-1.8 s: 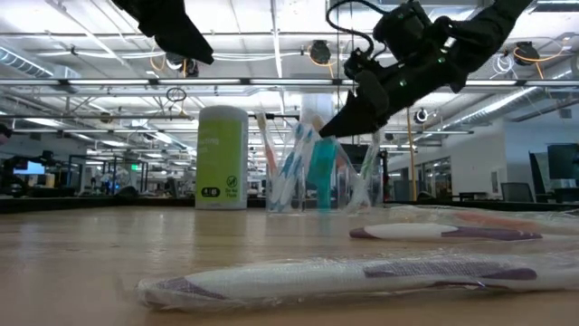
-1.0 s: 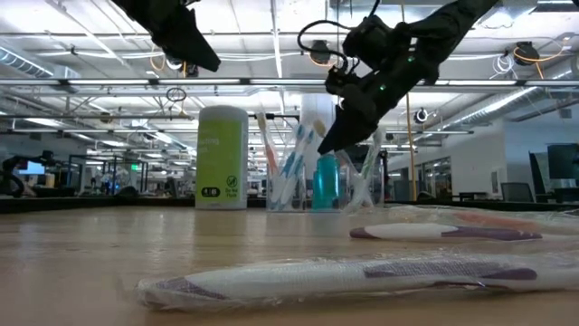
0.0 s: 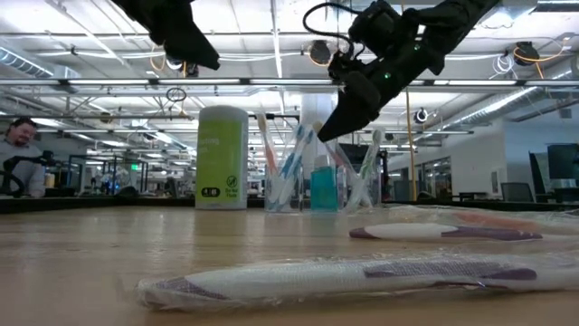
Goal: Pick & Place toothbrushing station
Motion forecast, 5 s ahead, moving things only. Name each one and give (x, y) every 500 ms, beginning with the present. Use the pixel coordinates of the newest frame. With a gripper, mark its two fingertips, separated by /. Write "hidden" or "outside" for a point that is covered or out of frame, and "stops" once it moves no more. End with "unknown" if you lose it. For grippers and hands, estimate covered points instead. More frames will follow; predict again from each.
wrapped orange toothbrush: (484, 219) (484, 219) (484, 219) (484, 219) (484, 219) (484, 219) (484, 219) (484, 220) (463, 213) (389, 142) (351, 118)
robot's left gripper: (219, 69)/(218, 61) (219, 67)/(217, 56) (219, 66)/(216, 53) (217, 61)/(211, 46) stops
robot's right gripper: (322, 133)/(325, 135) (352, 122)/(354, 130) (491, 145)/(494, 151) outside (445, 138)/(449, 145) (437, 208)/(438, 211) (431, 185)/(431, 191) (454, 226)/(451, 226) (439, 223)/(439, 223) (336, 109)/(337, 109) (324, 78)/(324, 78)

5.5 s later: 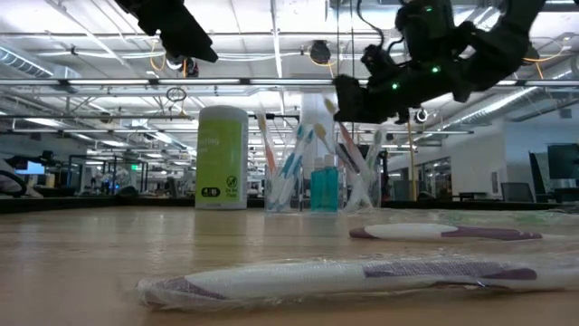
robot's left gripper: (218, 61)/(212, 46) (217, 60)/(211, 46) (217, 60)/(211, 46) (218, 60)/(212, 45) (219, 47)/(212, 27) outside (290, 4)/outside outside (559, 52)/outside (517, 222)/outside (540, 295)/outside
robot's right gripper: (340, 115)/(340, 115) (365, 126)/(366, 127) (368, 129)/(369, 129) (363, 123)/(373, 124) (369, 95)/(377, 100) (380, 86)/(375, 97) (373, 81)/(370, 91) (372, 85)/(370, 94) (371, 93)/(370, 103) (375, 108)/(376, 120) (375, 108)/(376, 120)

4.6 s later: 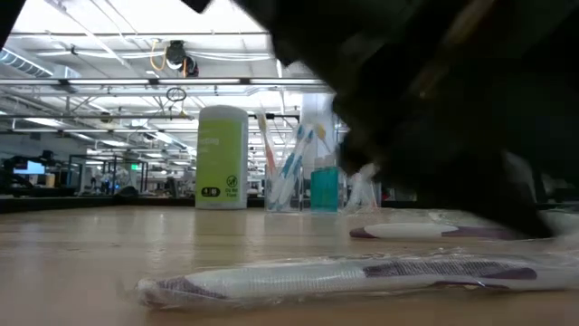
wrapped orange toothbrush: (365, 156) (359, 156) (353, 157) (346, 158) stops
wrapped purple and white toothbrush: (385, 278) hidden hidden hidden hidden (292, 56) (289, 101) (288, 139) (289, 158) stops
robot's left gripper: (549, 235)/outside (545, 291)/outside (494, 219)/(498, 219) outside outside (317, 18)/(317, 18) (294, 50)/(294, 50) (314, 98)/(314, 98) (305, 118)/(305, 118) (292, 147)/(293, 147) (283, 133)/(290, 134)
robot's right gripper: (375, 107)/(376, 120) (375, 108)/(376, 120) (375, 107)/(376, 119) (375, 107)/(375, 119) (375, 107)/(376, 119) (375, 107)/(376, 119) (369, 91)/(369, 104) (369, 91)/(369, 104) (369, 92)/(370, 105) (370, 95)/(370, 108) (375, 108)/(375, 120)

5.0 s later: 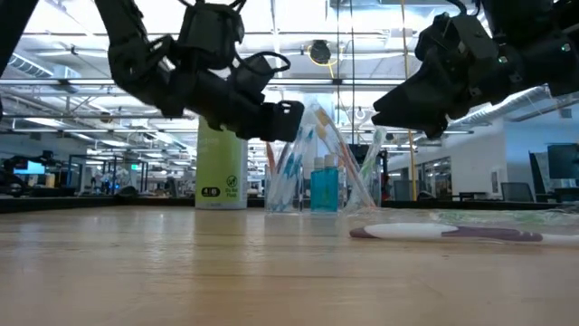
wrapped purple and white toothbrush: (470, 233) (470, 233) (470, 233) (470, 233) (470, 233) (468, 233) (459, 233) stops
robot's left gripper: (283, 133)/(290, 134) (267, 106)/(282, 103) (263, 93)/(278, 89) (267, 95)/(281, 91) (270, 97)/(284, 91) stops
robot's right gripper: (375, 108)/(375, 120) (369, 14)/(362, 34) outside outside outside outside outside outside outside outside outside

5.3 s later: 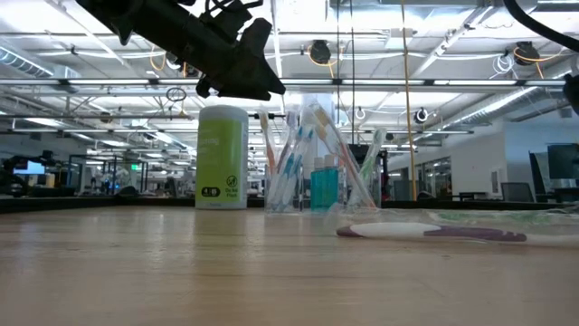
wrapped purple and white toothbrush: (459, 233) (459, 233) (459, 233) (459, 233) (459, 233) (459, 233) (444, 232) (430, 232) (423, 232) stops
small teal mouthwash bottle: hidden hidden hidden hidden hidden hidden hidden hidden (356, 102) (311, 116) (310, 146)
robot's right gripper: outside outside outside outside outside outside outside (509, 81)/(505, 100) (340, 64)/(342, 67) (298, 94)/(302, 95) (307, 119)/(312, 119)

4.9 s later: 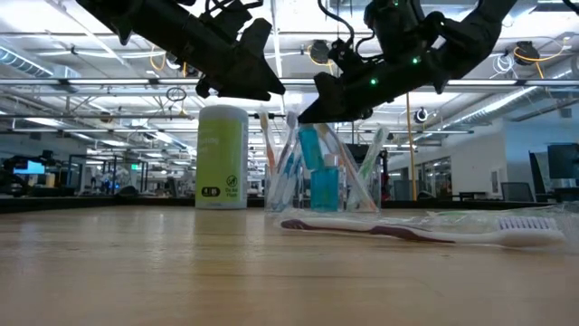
small teal mouthwash bottle: (309, 143) (314, 155) (318, 168) (321, 178) (324, 184) stops
wrapped green toothbrush: (511, 218) (511, 218) (511, 218) (511, 218) (511, 218) (511, 218) (511, 218) (511, 218) (512, 218) (489, 193) (429, 133)
robot's right gripper: (304, 116)/(308, 116) (309, 125)/(314, 125) (314, 140)/(319, 140) (319, 150)/(325, 148) (316, 147)/(324, 145) (344, 129)/(349, 132) (430, 132)/(440, 149) (535, 158)/(547, 159) outside/(575, 189) outside (486, 166)/(486, 166)

